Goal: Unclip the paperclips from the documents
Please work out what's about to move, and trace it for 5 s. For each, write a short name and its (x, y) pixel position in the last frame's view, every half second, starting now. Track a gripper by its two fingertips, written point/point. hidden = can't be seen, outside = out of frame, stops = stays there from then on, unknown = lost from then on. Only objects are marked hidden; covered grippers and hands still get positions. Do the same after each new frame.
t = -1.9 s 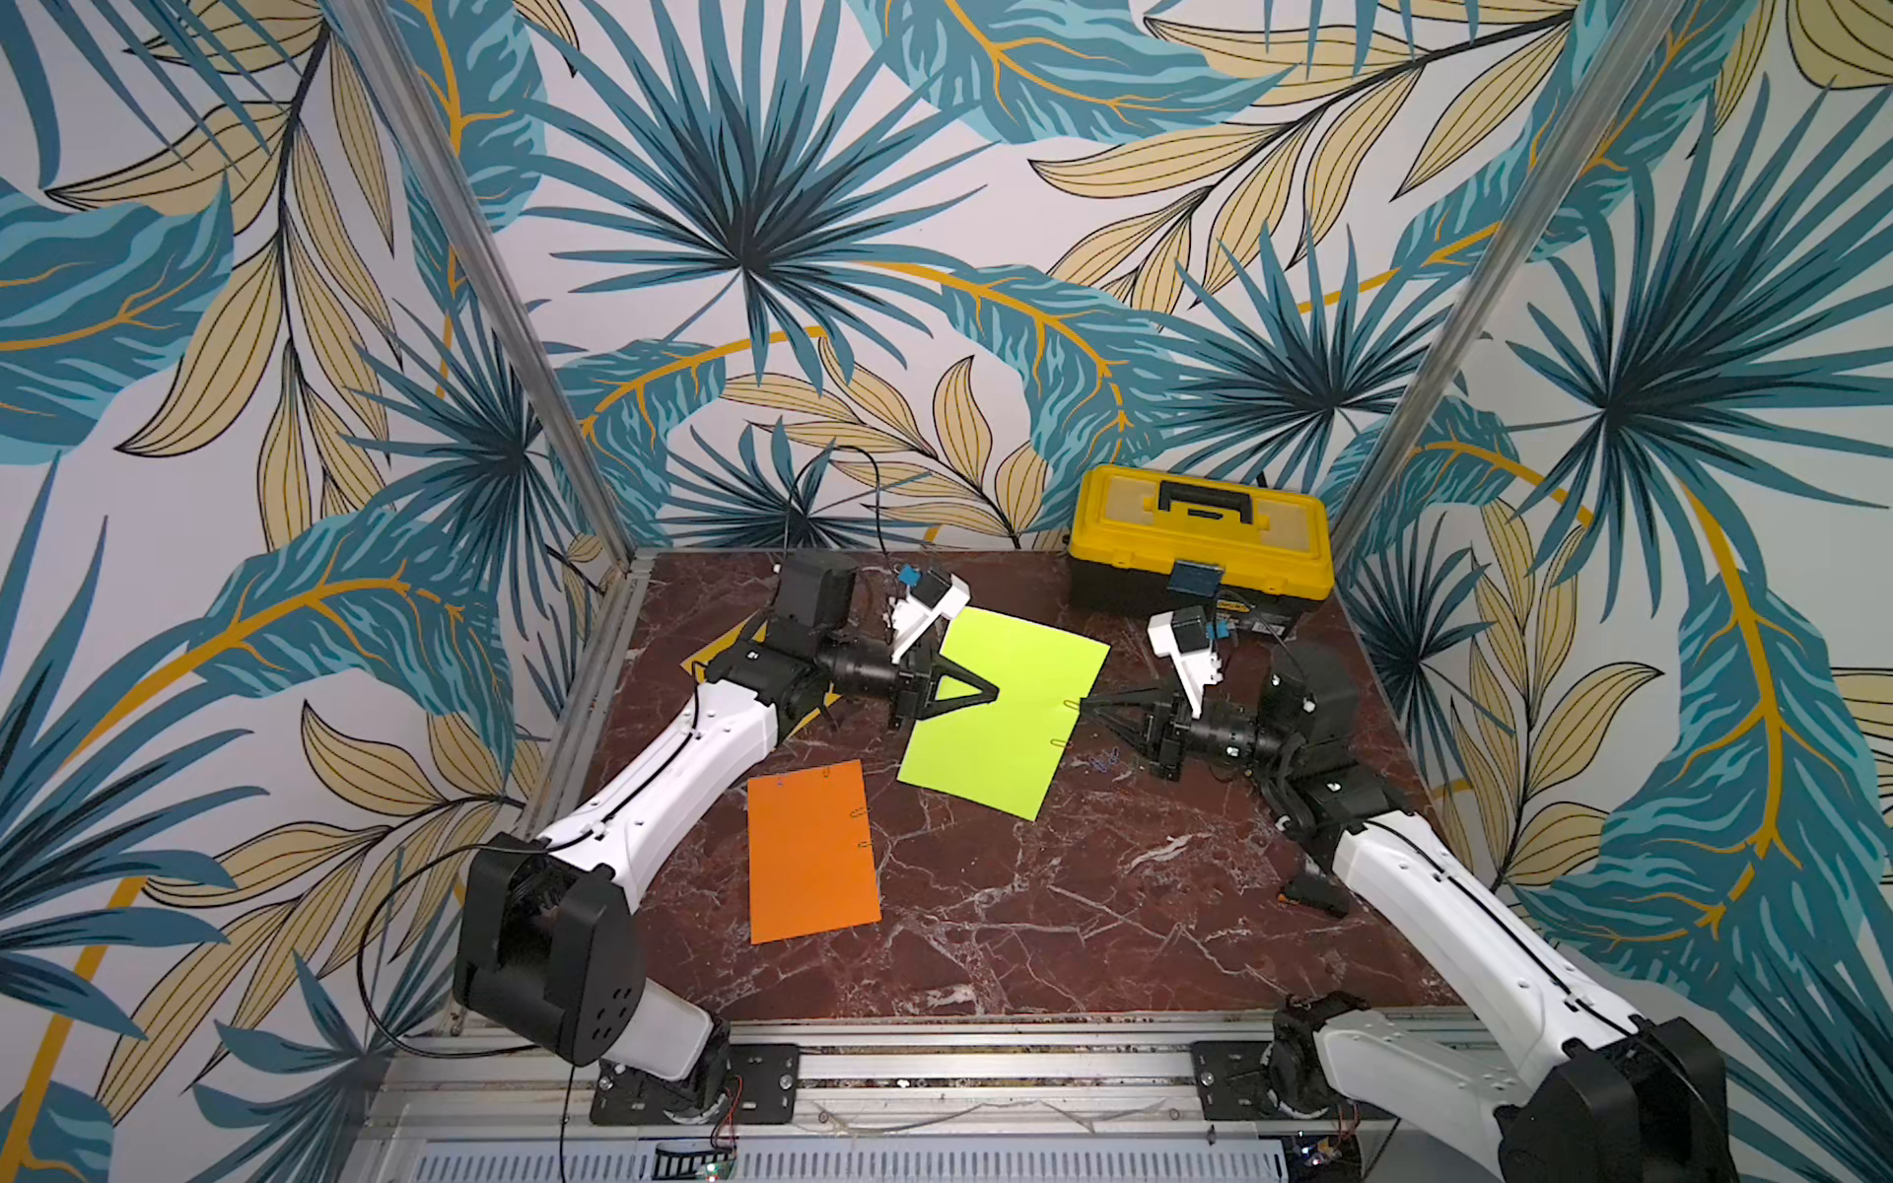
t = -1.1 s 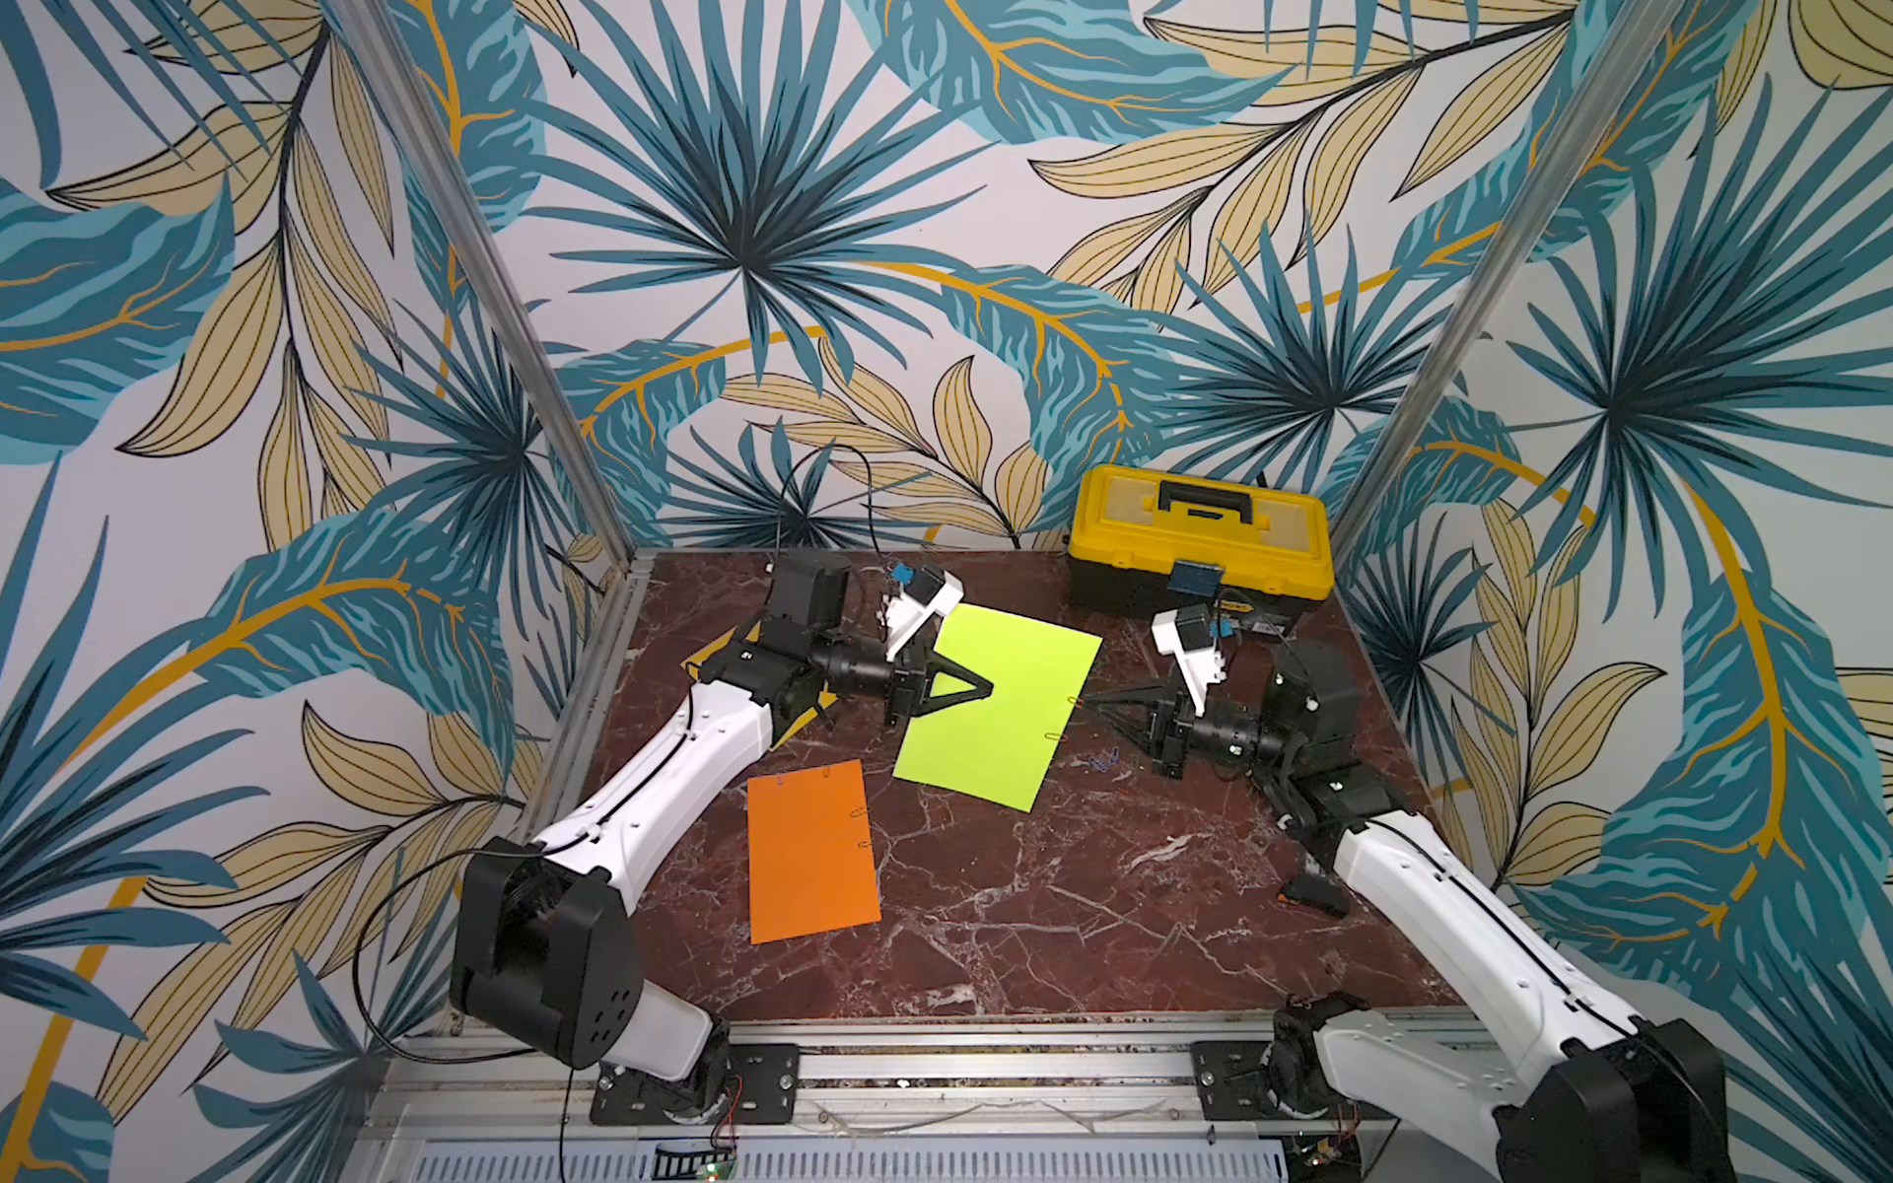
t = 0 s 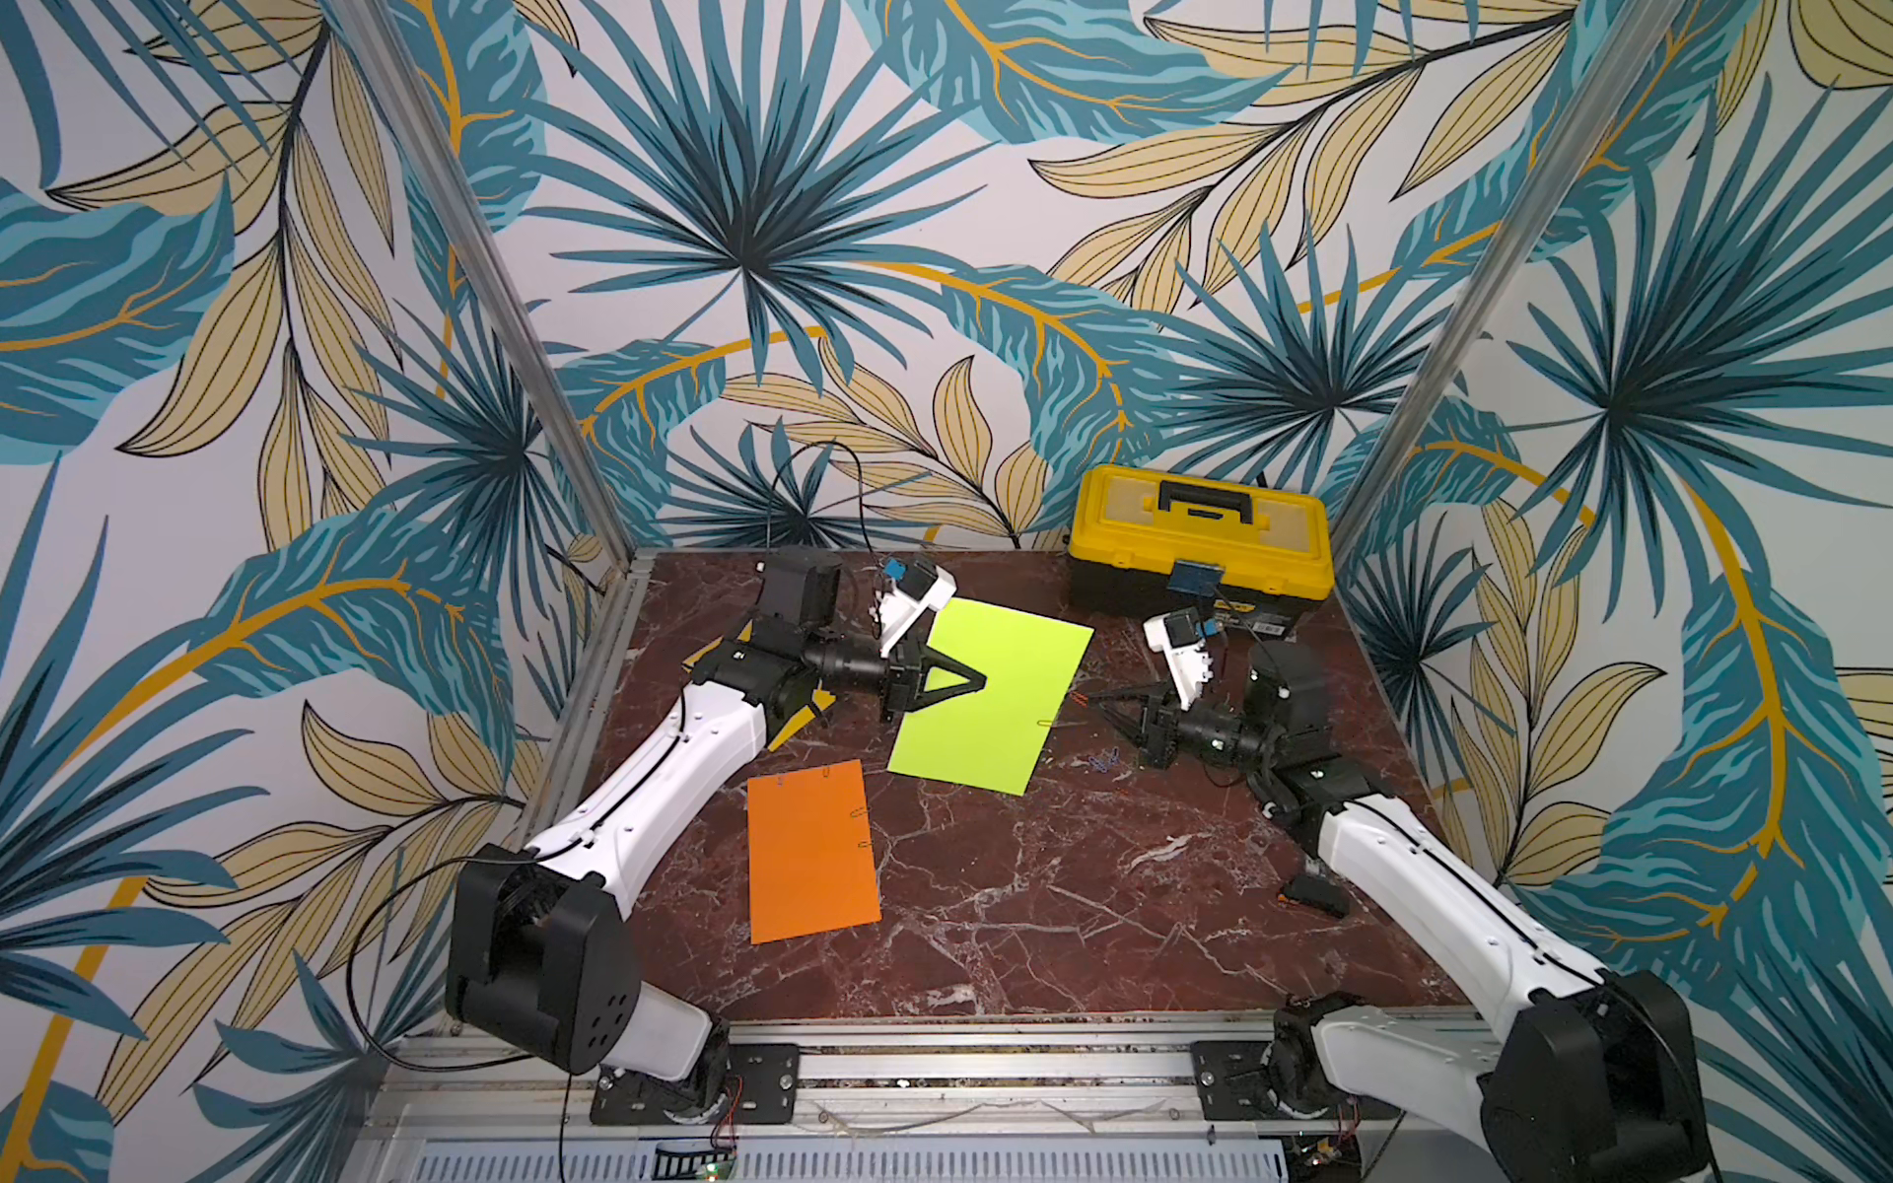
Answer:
blue paperclip: (1083, 704) (1085, 736) (1088, 766) stops
robot's right gripper: (1091, 700)/(1091, 700) (1090, 738)/(1090, 738) (1091, 766)/(1091, 766) (1094, 779)/(1096, 780) (1097, 757)/(1108, 758) (1091, 729)/(1106, 712) (1071, 706)/(1081, 684) (1043, 698)/(1048, 680) (1044, 687)/(1045, 683) (1046, 683)/(1046, 683) (1058, 674)/(1058, 674)

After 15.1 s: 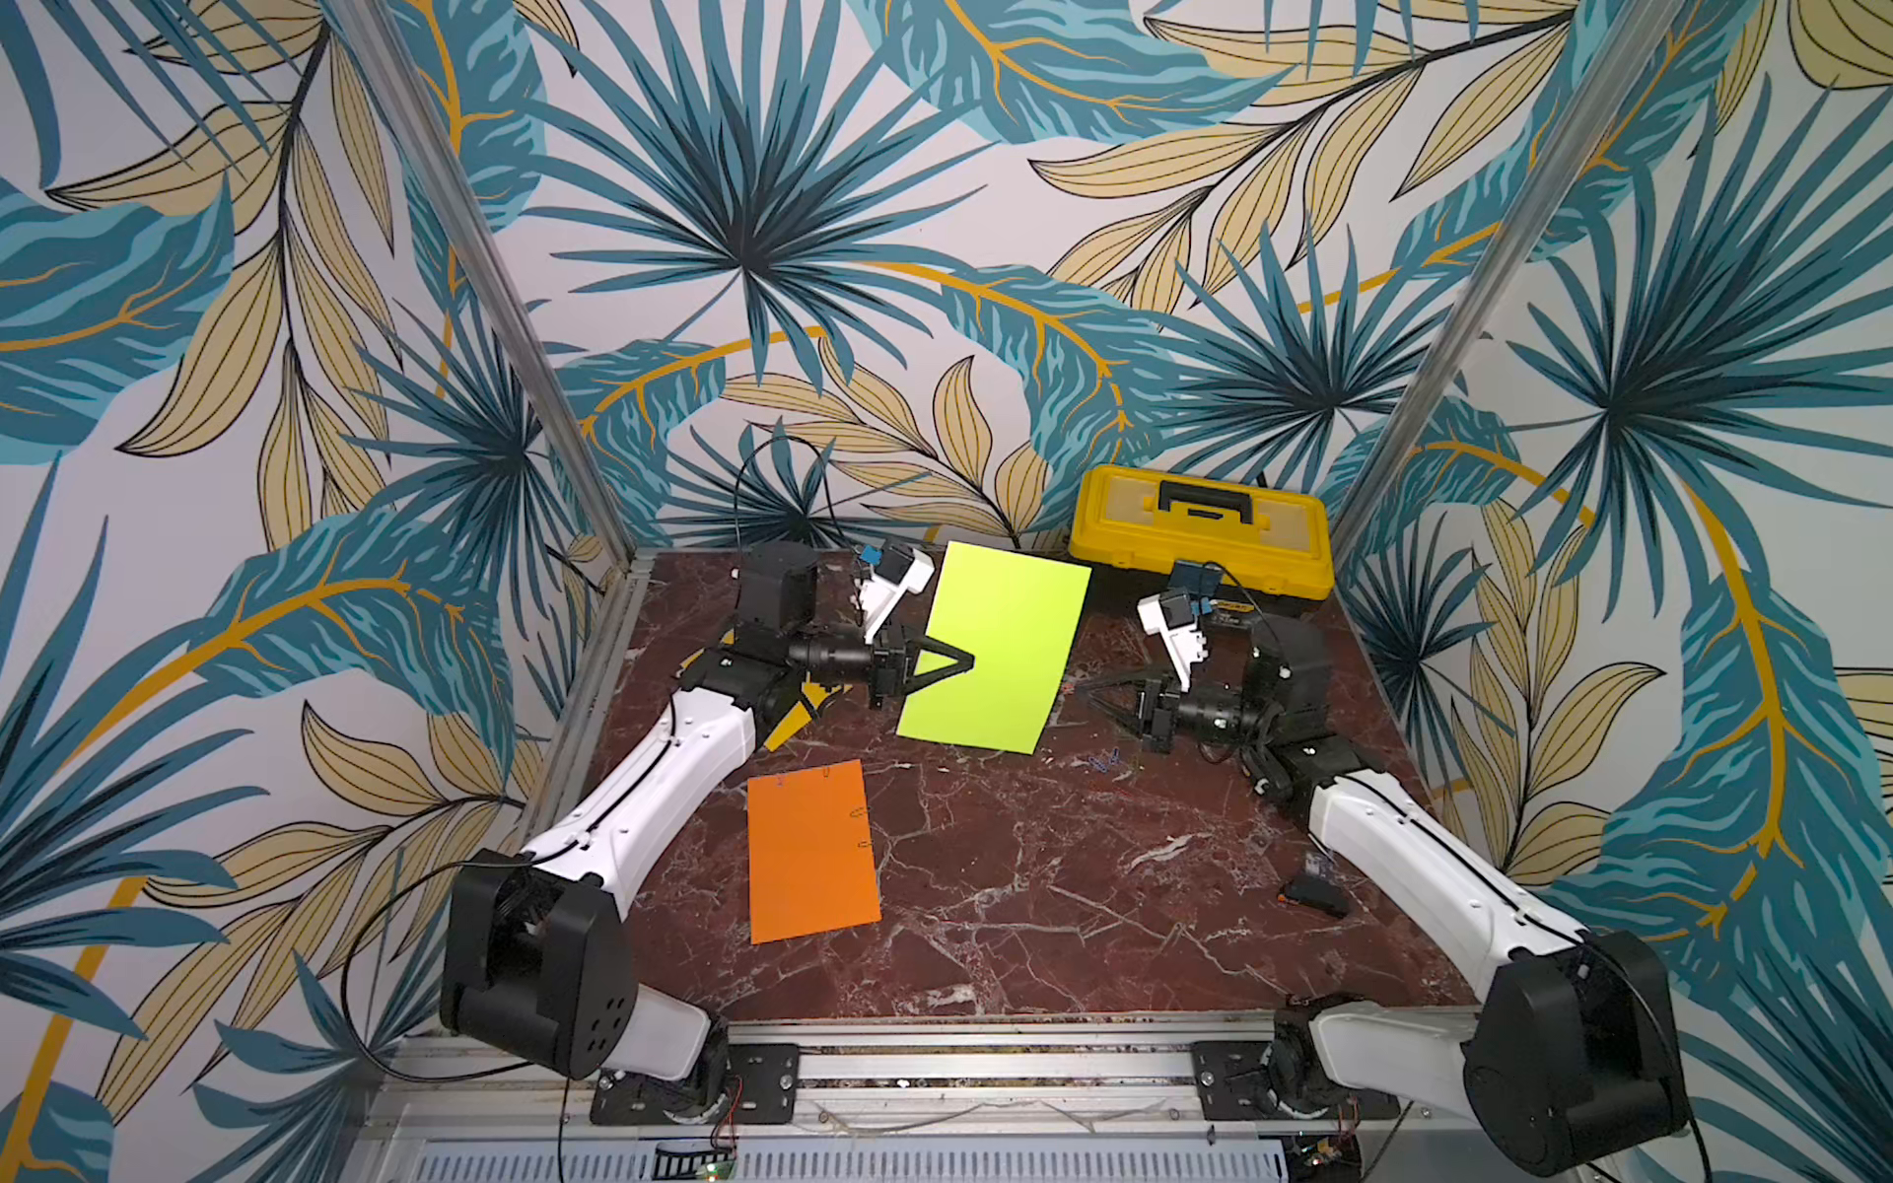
lime green paper sheet: (994, 648) (994, 645) (994, 645) (994, 645) (990, 645) (961, 648) (887, 636) (872, 648) stops
small thin paperclip: (1077, 683) (1085, 710) (1103, 778) (1110, 801) stops
robot's left gripper: (970, 661)/(970, 661) (969, 660)/(969, 660) (969, 660)/(969, 660) (972, 660)/(972, 660) (974, 660)/(974, 660) (956, 655)/(956, 655) (886, 640)/(886, 640) (842, 657)/(842, 657) (807, 670)/(841, 648) (809, 666)/(853, 648) (775, 774)/(829, 753)
robot's right gripper: (1078, 690)/(1078, 690) (1091, 710)/(1091, 710) (1108, 778)/(1108, 778) (1113, 812)/(1113, 812) (1115, 811)/(1125, 815) (1118, 792)/(1141, 800) stops

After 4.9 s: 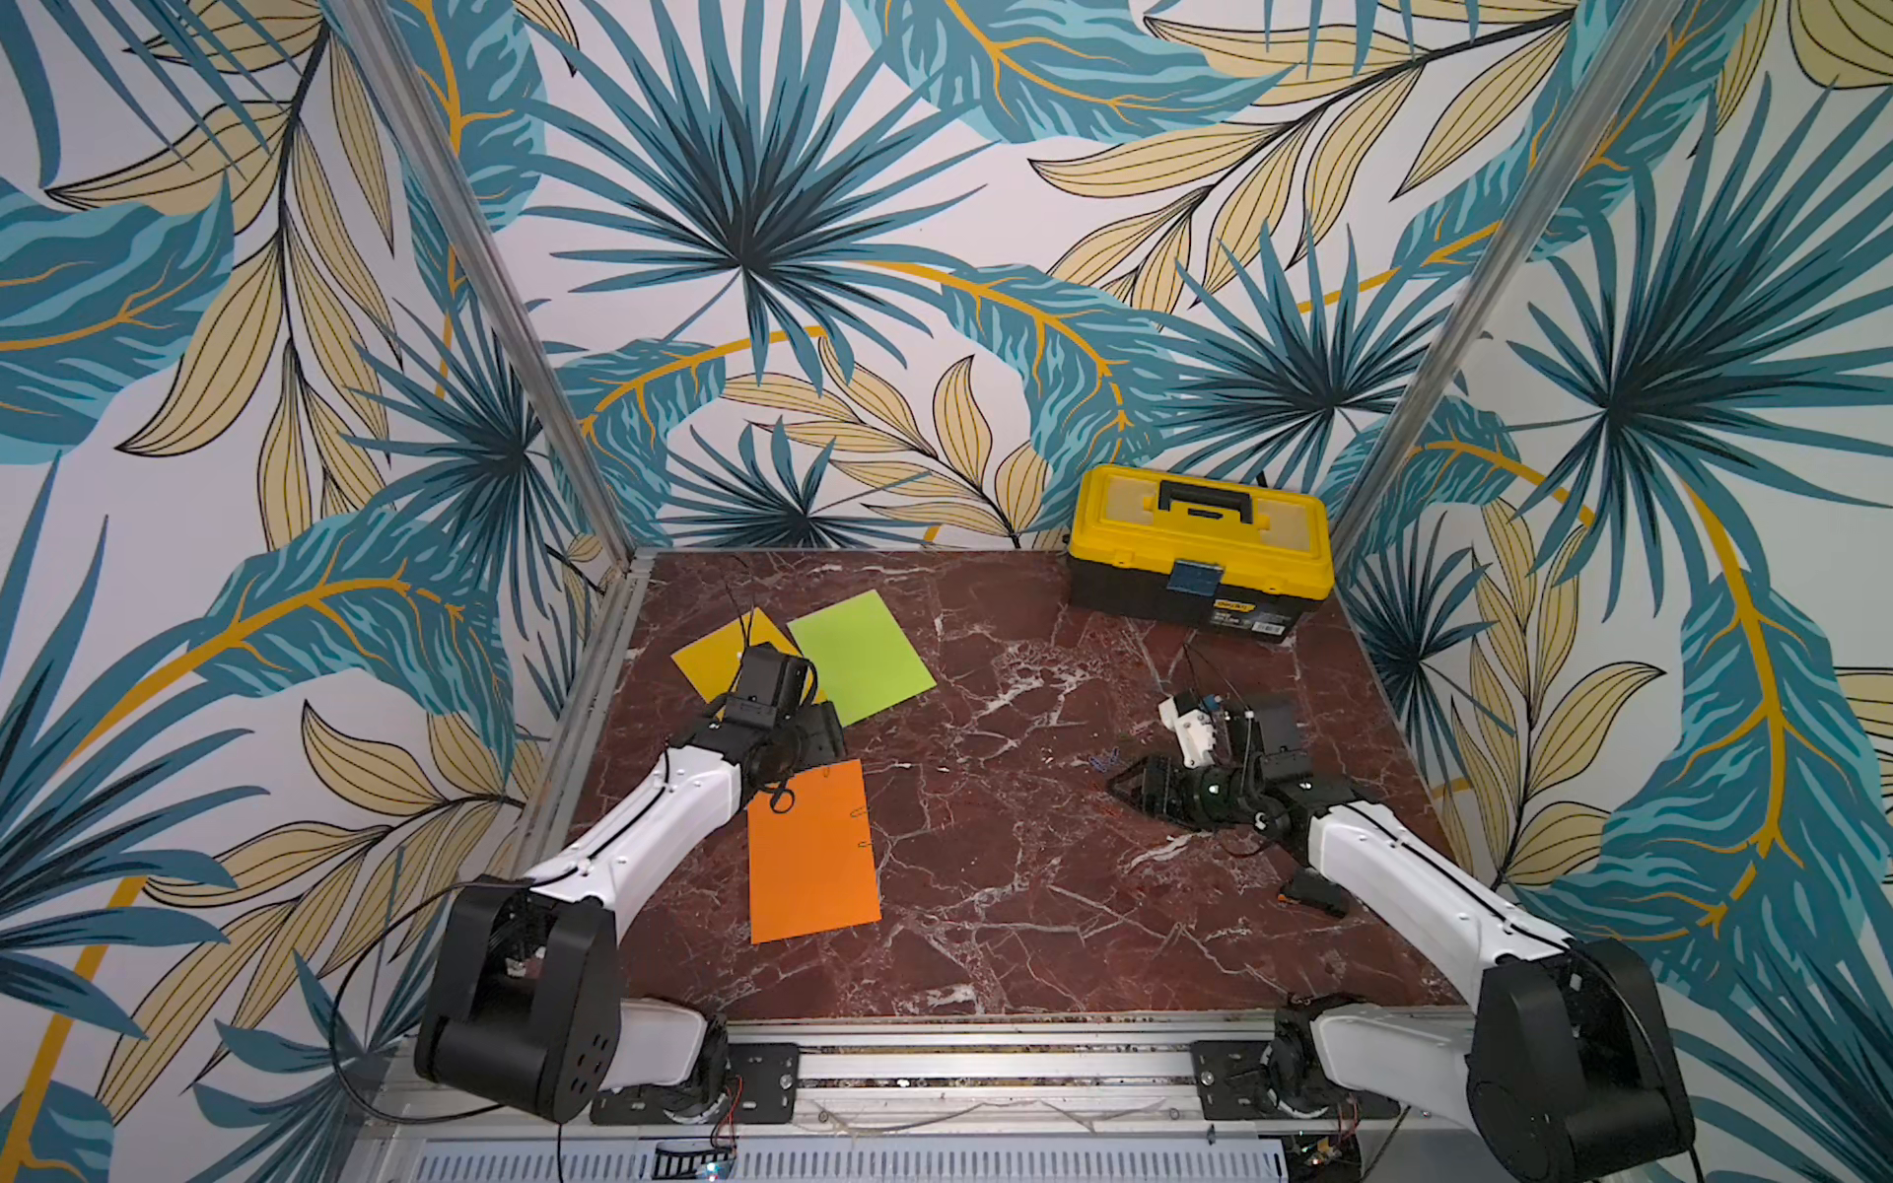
orange paper sheet: (810, 852) (810, 852) (820, 852) (889, 854) (957, 851) (976, 849) stops
robot's left gripper: (786, 750)/(836, 732) (751, 828)/(813, 798) (766, 845)/(825, 816) (831, 845)/(891, 824) (926, 830)/(983, 809) (924, 811)/(981, 791) (906, 797)/(949, 787) (915, 791)/(945, 787) (923, 801)/(942, 798) stops
robot's right gripper: (1108, 787)/(1131, 794) (1102, 781)/(1125, 788) (1103, 781)/(1127, 788) (1103, 783)/(1126, 789) (1103, 783)/(1126, 789) (1078, 794)/(1101, 800) (1034, 785)/(1058, 789) (1023, 787)/(1049, 792) (1017, 790)/(1043, 794) (1007, 790)/(1031, 793) (996, 796)/(1020, 798)

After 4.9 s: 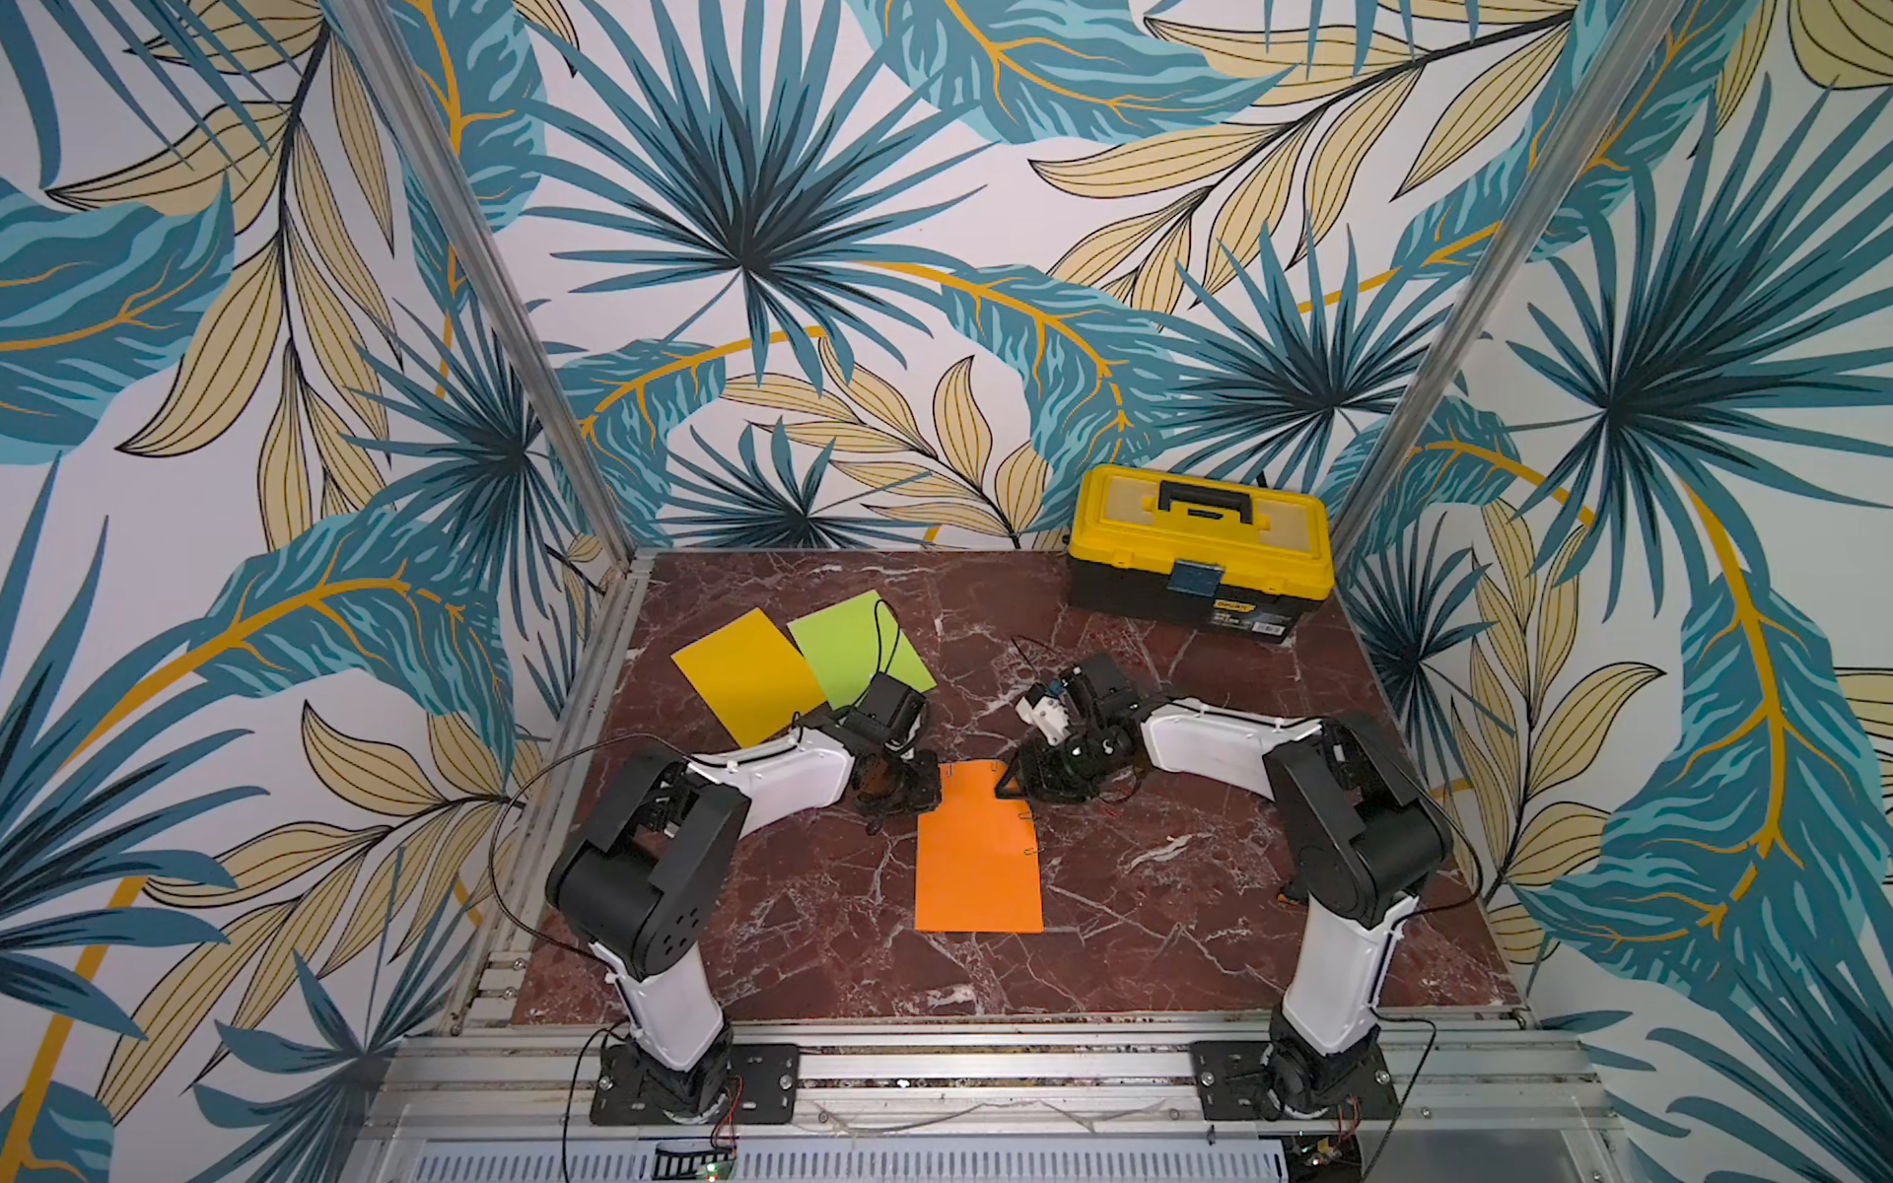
orange paper sheet: (979, 846) (979, 848) (977, 849) (976, 849) (976, 836) (979, 815) (985, 793) stops
robot's left gripper: (924, 803)/(941, 800) (927, 804)/(943, 801) (929, 806)/(945, 802) (918, 808)/(935, 804) (892, 788)/(914, 782) (892, 771)/(920, 762) (922, 747)/(948, 742) (945, 738)/(959, 735) (957, 737)/(964, 736) stops
robot's right gripper: (998, 794)/(1021, 796) (989, 802)/(1013, 803) (991, 802)/(1007, 803) (994, 803)/(1006, 803) (991, 790)/(998, 790) (995, 758)/(1002, 758) (1007, 738)/(1012, 737) stops

